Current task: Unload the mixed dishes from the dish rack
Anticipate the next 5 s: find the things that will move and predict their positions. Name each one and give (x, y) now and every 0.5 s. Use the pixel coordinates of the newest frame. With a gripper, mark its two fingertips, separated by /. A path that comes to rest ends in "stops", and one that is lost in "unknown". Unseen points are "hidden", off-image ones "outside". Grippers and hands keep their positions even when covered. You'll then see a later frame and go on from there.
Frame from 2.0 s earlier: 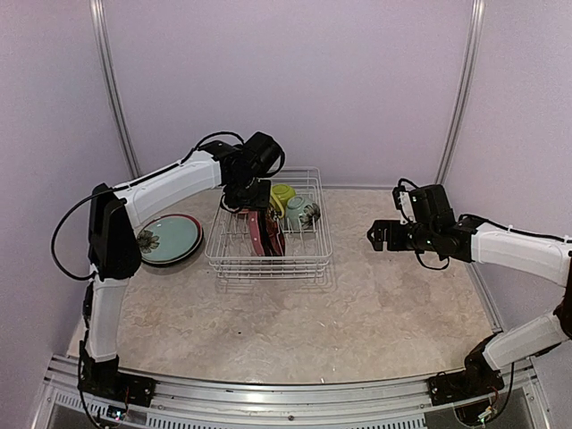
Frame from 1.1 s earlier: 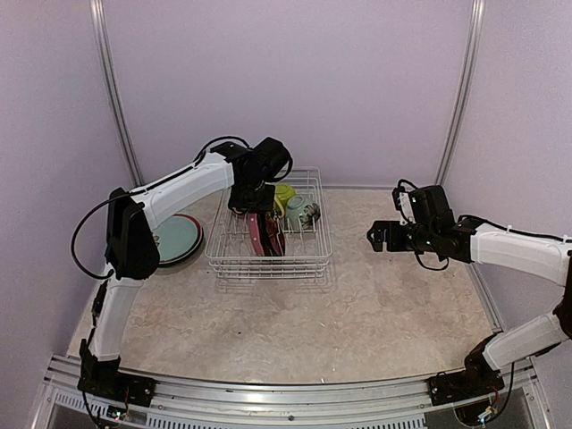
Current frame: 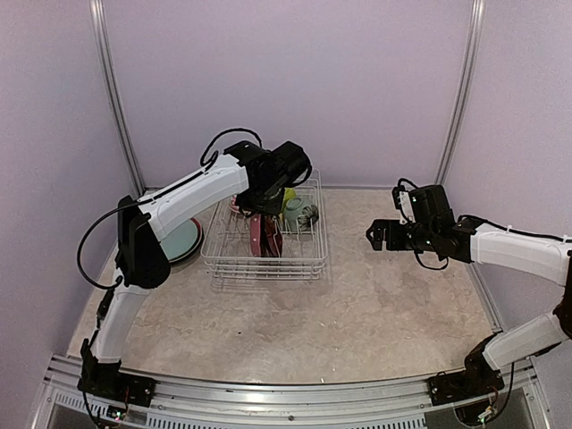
pink polka-dot plate: (256, 232) (255, 232) (249, 227) (241, 219) (200, 213) (156, 210) (152, 224) (162, 230) (164, 232) (164, 233) (165, 237)
robot's left gripper: (254, 203)/(261, 205) (255, 202)/(262, 204) (248, 193)/(255, 195) (237, 182)/(244, 184) (189, 174)/(196, 174) (123, 206)/(127, 201) (131, 223)/(133, 218) (142, 232)/(143, 227) (144, 236)/(146, 230) (143, 236)/(146, 228) (139, 247)/(146, 232)
robot's right gripper: (367, 233)/(398, 234) (368, 236)/(399, 236) (367, 236)/(398, 237) (366, 237)/(396, 238) (364, 239)/(395, 240) (362, 243)/(392, 244) (362, 242)/(392, 242) (363, 242)/(394, 243) (363, 240)/(393, 241) stops

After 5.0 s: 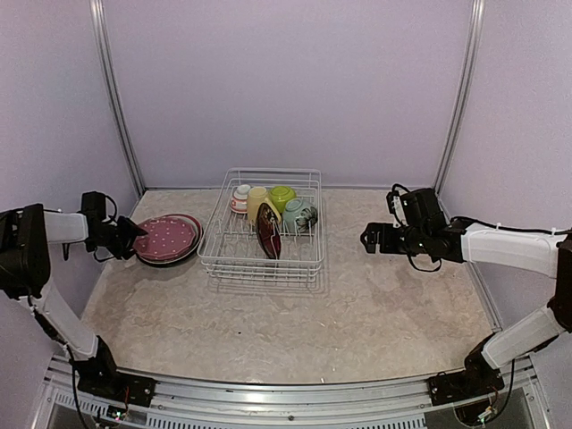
dark red floral plate: (268, 231) (268, 231) (268, 231) (268, 231) (268, 231) (268, 231) (268, 231) (268, 231) (267, 231) (264, 227) (261, 216)
robot's left gripper: (140, 247)/(147, 232) (134, 243)/(148, 220) (131, 237)/(149, 212) (151, 202)/(175, 180) (208, 201)/(237, 187) (249, 214)/(282, 208) (251, 232)/(275, 232) (259, 228)/(269, 228) (262, 225)/(266, 225) (261, 215)/(265, 216) (257, 205)/(262, 206)

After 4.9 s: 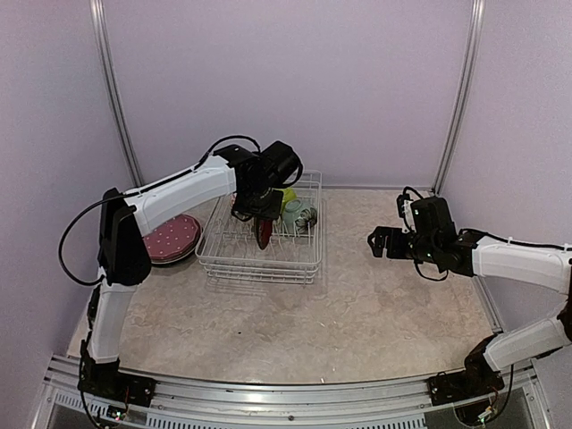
dark red floral plate: (263, 223) (254, 195) (184, 190) (150, 213) (158, 220) (162, 227) (165, 231) stops
robot's left gripper: (260, 211)/(264, 212) (248, 185)/(253, 186) (176, 188)/(180, 186) (138, 217)/(140, 214) (149, 224)/(150, 221) (155, 232)/(156, 229) (156, 238)/(160, 225) (153, 248)/(163, 221) (144, 247)/(161, 219) (138, 241)/(158, 216) (177, 201)/(207, 185)

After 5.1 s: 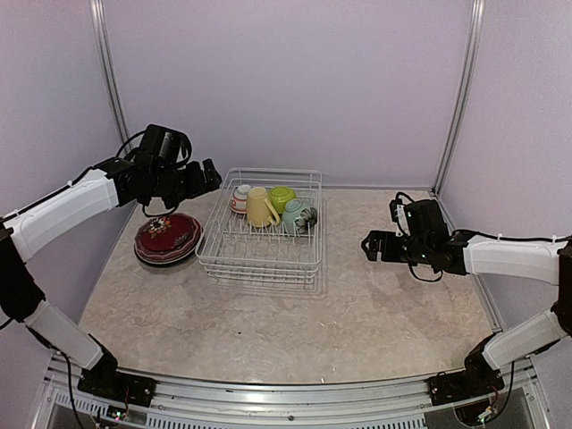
robot's left gripper: (188, 193)/(220, 179) (235, 192)/(268, 187) (247, 191)/(278, 188) (244, 198)/(273, 196) (248, 197)/(274, 195) (250, 195)/(270, 195) (259, 175)/(264, 175) (246, 176)/(277, 175) (249, 202)/(277, 201) (251, 203)/(273, 203) (247, 191)/(270, 190)

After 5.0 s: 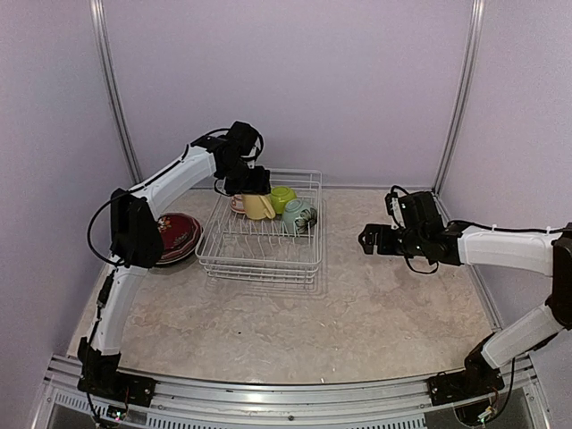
yellow mug: (257, 201) (256, 185) (267, 200) (283, 206) (293, 212) (308, 220) (326, 229) (375, 234) (423, 240) (428, 246) (429, 245)
robot's left gripper: (247, 191)/(270, 190) (244, 175)/(266, 169) (256, 193)/(270, 180) (280, 202)/(291, 192) (290, 203)/(297, 198) (292, 209)/(298, 206) (262, 200)/(277, 192) (259, 218)/(282, 214) (271, 247)/(296, 246) (275, 261)/(299, 261) (279, 267)/(303, 267)
robot's right gripper: (360, 238)/(390, 240) (341, 222)/(367, 227) (311, 197)/(320, 213) (302, 197)/(299, 210) (306, 205)/(304, 210) (309, 209)/(309, 209) (325, 230)/(325, 230) (376, 212)/(376, 213) (418, 238)/(419, 238) (422, 245)/(422, 245) (421, 243)/(422, 243)

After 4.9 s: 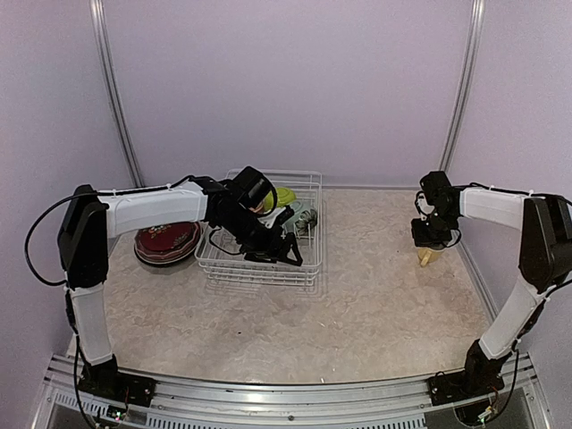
white wire dish rack: (264, 231) (263, 244) stops
pale teal floral bowl: (299, 218) (300, 230) (299, 231) (299, 231) (299, 231) (299, 231) (299, 231) (299, 231) (296, 227) (299, 229) (300, 230)
lime green bowl: (281, 200) (280, 211) stops
white bowl with red pattern: (245, 201) hidden hidden hidden (243, 213) stops
robot's left gripper: (278, 265)/(302, 265) (282, 285)/(307, 287) (285, 260)/(315, 262) (278, 209)/(307, 208) (280, 212)/(308, 208) (283, 220)/(306, 216) (289, 218)/(309, 218) (291, 217)/(305, 217) (281, 214)/(293, 212) (270, 226)/(280, 223) (274, 210)/(292, 203)
robot's right gripper: (421, 243)/(422, 243) (417, 243)/(422, 243) (412, 241)/(429, 240) (416, 224)/(441, 222) (410, 219)/(438, 217) (398, 221)/(426, 220) (387, 225)/(414, 223) (374, 231)/(401, 228) (348, 223)/(376, 221) (316, 200)/(339, 207) (312, 201)/(334, 208)

